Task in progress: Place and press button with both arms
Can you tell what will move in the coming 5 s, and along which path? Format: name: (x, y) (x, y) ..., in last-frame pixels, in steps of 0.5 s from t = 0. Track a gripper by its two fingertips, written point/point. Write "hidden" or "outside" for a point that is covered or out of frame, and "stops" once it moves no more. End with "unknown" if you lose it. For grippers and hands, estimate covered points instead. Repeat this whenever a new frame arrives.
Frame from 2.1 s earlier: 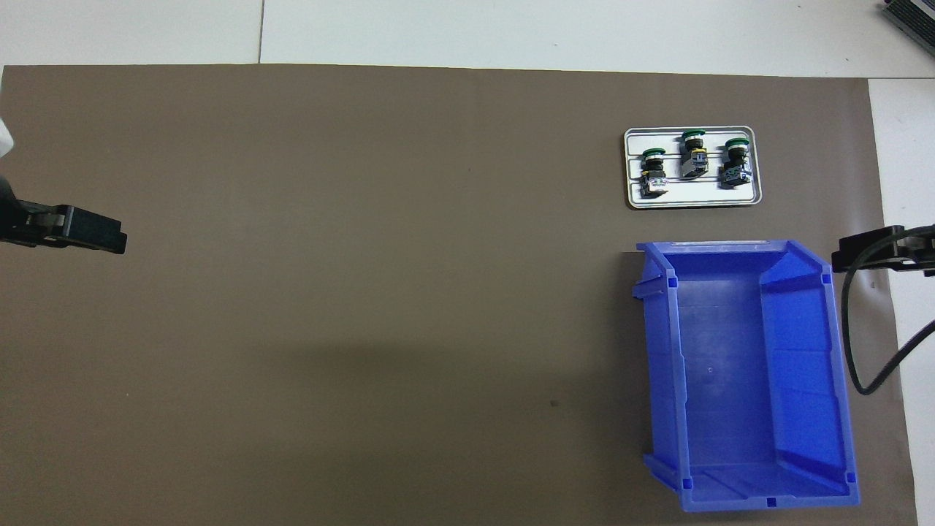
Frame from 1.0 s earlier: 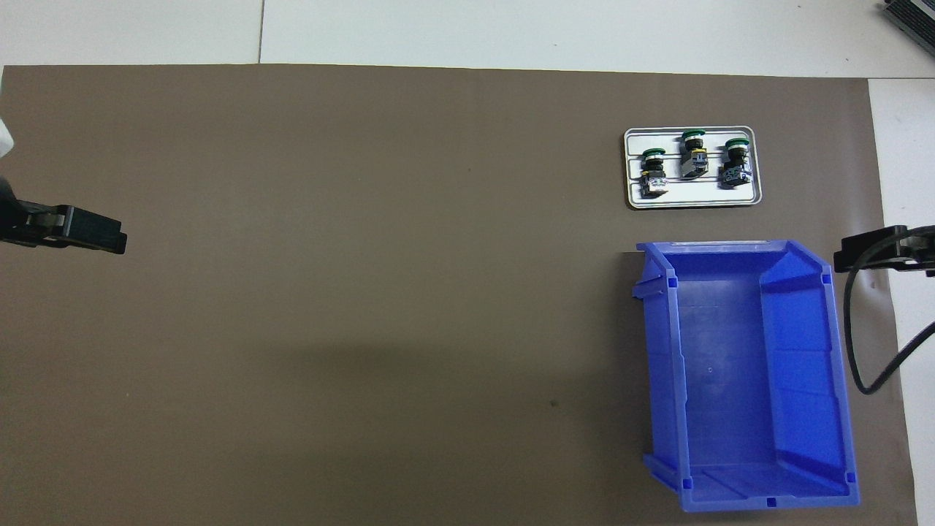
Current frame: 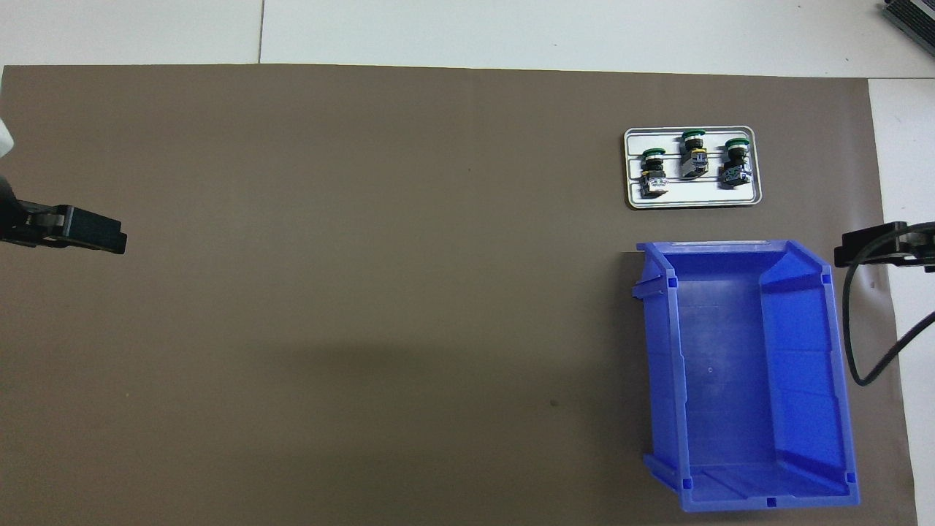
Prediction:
robot's right gripper: (928, 263)/(843, 258) (851, 193)/(780, 190) (764, 161)/(709, 157) (739, 159)/(688, 159) (728, 157)/(679, 157) (715, 153)/(673, 154) (707, 152)/(687, 153) (706, 152)/(689, 153) (721, 127)/(705, 115) (607, 156)/(599, 137) (485, 242)/(482, 222)

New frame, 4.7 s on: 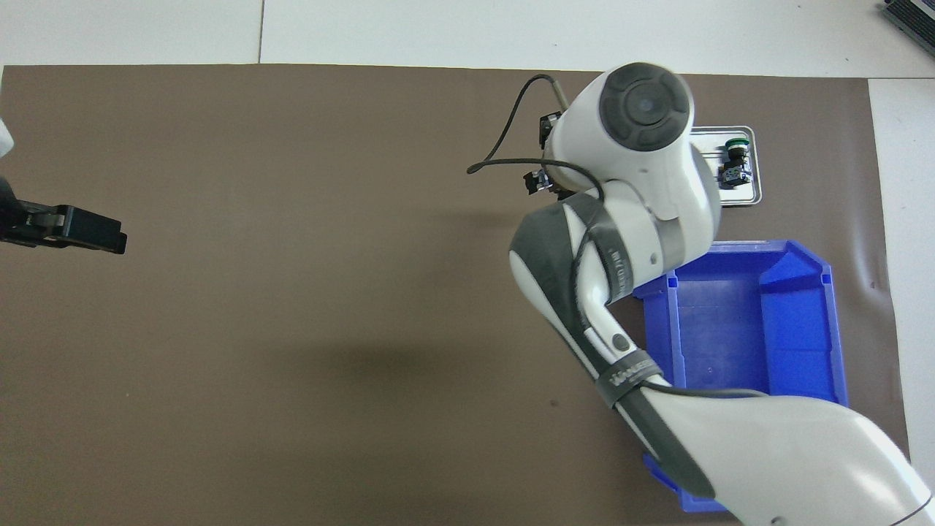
robot's right gripper: (556, 185)/(550, 165) (462, 267)/(460, 247) (435, 292)/(435, 274) (437, 293)/(437, 259) (497, 247)/(485, 189) (603, 220)/(568, 166) (758, 204)/(700, 162) (868, 211)/(790, 192) (931, 230)/(841, 212) (922, 228)/(832, 221) (923, 230)/(833, 223)

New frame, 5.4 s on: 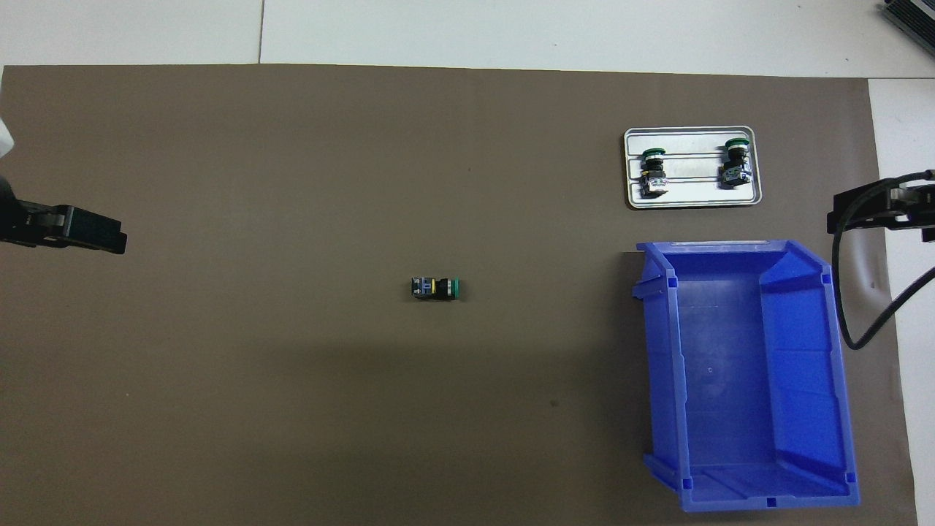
green-capped push button: (435, 289) (435, 289) (435, 289) (435, 289) (435, 289) hidden hidden hidden hidden hidden (378, 226)
robot's left gripper: (115, 242)/(31, 237) (115, 242)/(31, 237) (118, 242)/(34, 236) (161, 240)/(89, 204) (284, 251)/(244, 192) (382, 271)/(363, 214) (440, 286)/(426, 237) (464, 307)/(452, 263) (457, 295)/(451, 274) (433, 263)/(424, 242) (390, 235)/(379, 215)

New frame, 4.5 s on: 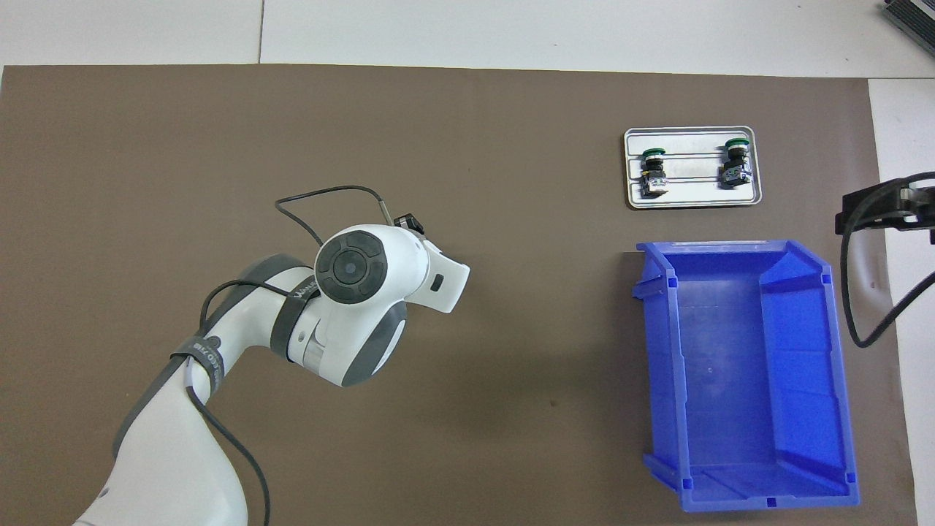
green-capped push button: hidden (378, 226) (377, 238) (374, 257) (361, 277) (345, 288) (339, 292) (332, 299) stops
robot's left gripper: (437, 268)/(430, 247) (390, 237)/(380, 217) (381, 231)/(370, 212) (383, 259)/(375, 239) (367, 284)/(360, 263) (355, 294)/(350, 273) (350, 300)/(344, 278) (330, 315)/(319, 272) (294, 302)/(284, 259) (263, 283)/(251, 251) (286, 262)/(285, 262)

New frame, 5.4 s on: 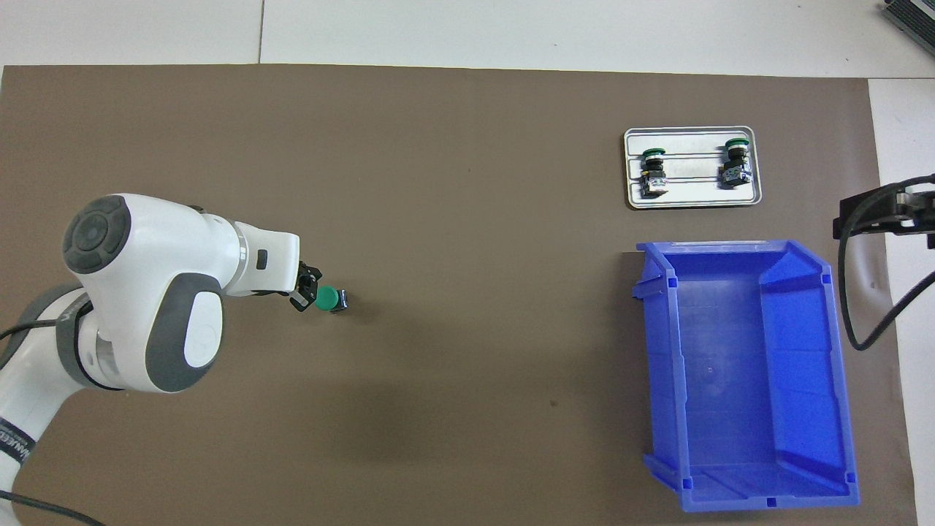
robot's left gripper: (314, 273)/(314, 273) (321, 295)/(321, 294) (321, 294)/(320, 294) (307, 278)/(307, 277) (243, 255)/(243, 255) (198, 242)/(163, 228) (144, 223)/(64, 212) (116, 238)/(29, 238) (92, 243)/(5, 244) stops
robot's right gripper: (931, 238)/(841, 229) (931, 238)/(841, 229) (931, 238)/(841, 229) (931, 238)/(841, 229) (925, 240)/(835, 233) (832, 233)/(745, 232) (607, 256)/(529, 252) (422, 285)/(354, 284) (368, 292)/(308, 297) (354, 288)/(297, 296) (361, 290)/(310, 303)

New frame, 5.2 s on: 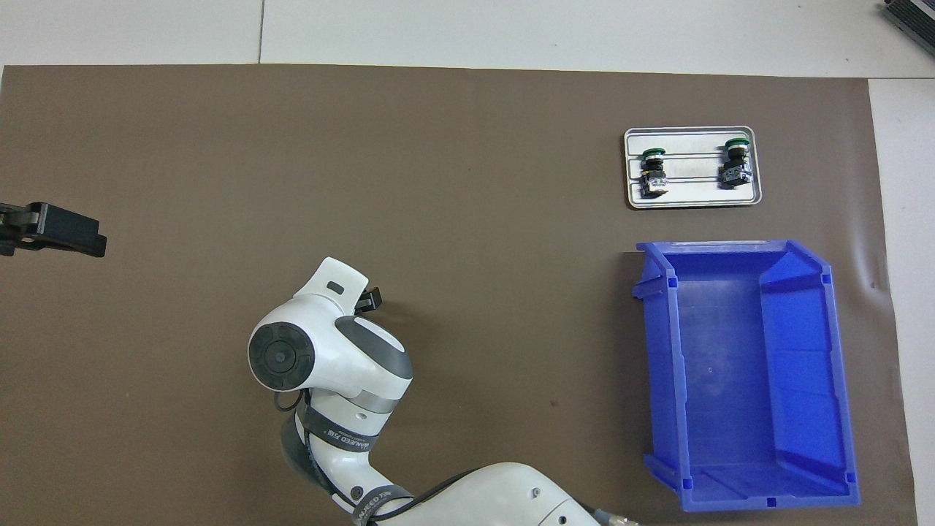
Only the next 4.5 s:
green-capped push button: hidden hidden hidden hidden hidden hidden (745, 172) (744, 254) (722, 303) (718, 309)
robot's right gripper: (365, 293)/(316, 306) (359, 288)/(313, 300) (348, 289)/(325, 295) (345, 261)/(320, 266) (475, 168)/(445, 168) (659, 137)/(628, 138) (755, 178)/(727, 183) (736, 261)/(711, 266) (717, 304)/(694, 308) (716, 304)/(690, 309)

